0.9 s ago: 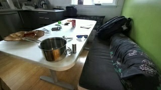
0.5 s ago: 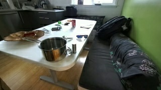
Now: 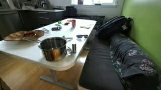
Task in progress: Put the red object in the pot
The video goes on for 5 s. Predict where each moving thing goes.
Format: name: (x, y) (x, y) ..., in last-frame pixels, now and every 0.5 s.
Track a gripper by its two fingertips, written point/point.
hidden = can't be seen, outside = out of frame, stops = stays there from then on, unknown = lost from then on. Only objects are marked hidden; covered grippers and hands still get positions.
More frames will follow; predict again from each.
red toy with wheels: (29, 35) (29, 35) (29, 35) (29, 35) (29, 35) (29, 35) (30, 34) (32, 34) (32, 31) (36, 28) (44, 25)
gripper: outside (12, 10)/(12, 10) (15, 14)/(17, 13) (20, 26)/(23, 25) (25, 29)/(27, 28) (29, 35)/(29, 35) (32, 35)/(32, 34) (33, 35)/(33, 34) (33, 30)/(33, 30) (34, 29)/(34, 29) (43, 25)/(44, 25)

